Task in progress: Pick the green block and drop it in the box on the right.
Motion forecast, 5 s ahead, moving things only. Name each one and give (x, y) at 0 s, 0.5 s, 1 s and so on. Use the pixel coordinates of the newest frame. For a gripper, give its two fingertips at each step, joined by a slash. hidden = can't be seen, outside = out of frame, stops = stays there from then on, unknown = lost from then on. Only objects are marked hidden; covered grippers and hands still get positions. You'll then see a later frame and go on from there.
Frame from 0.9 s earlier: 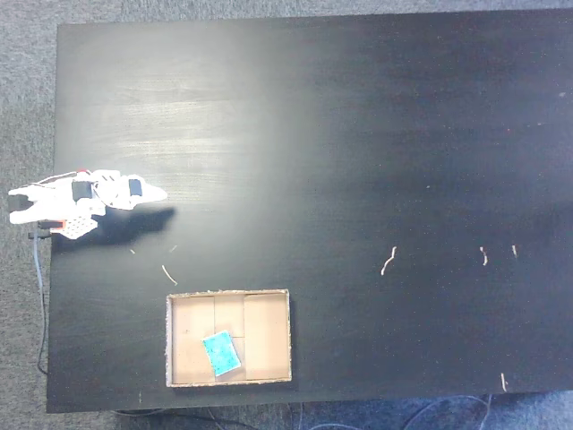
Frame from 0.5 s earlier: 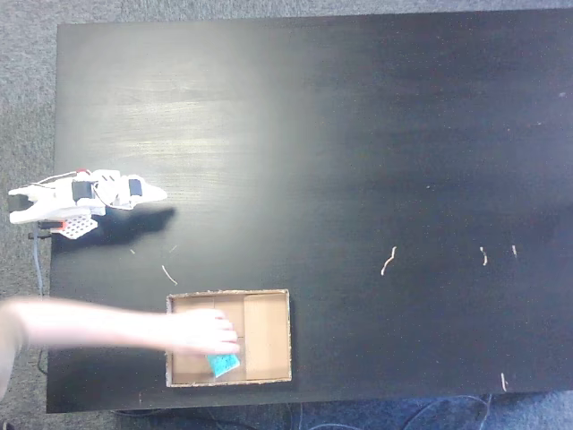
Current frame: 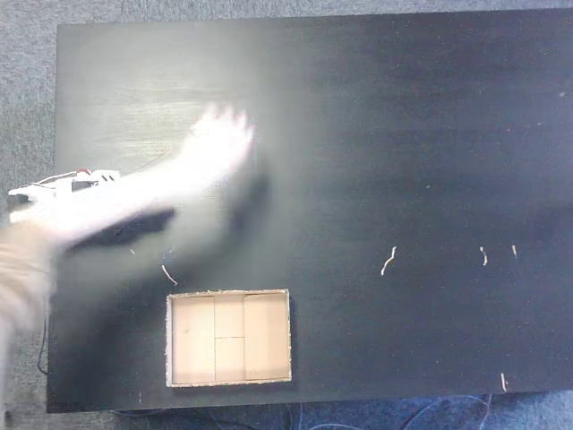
blue-green sponge block: hidden (213, 135) (213, 135) (213, 135) (213, 135) (215, 135) (204, 176) (188, 316) (201, 323) (215, 330) (223, 334)
gripper: (169, 194)/(169, 194) (169, 194)/(169, 194) (169, 194)/(169, 194) (168, 181)/(168, 181) (188, 150)/(213, 129) (205, 139)/(222, 123) (201, 163)/(208, 157) (187, 308)/(192, 310) (207, 328)/(231, 343) (162, 193)/(162, 193) (169, 196)/(169, 196)

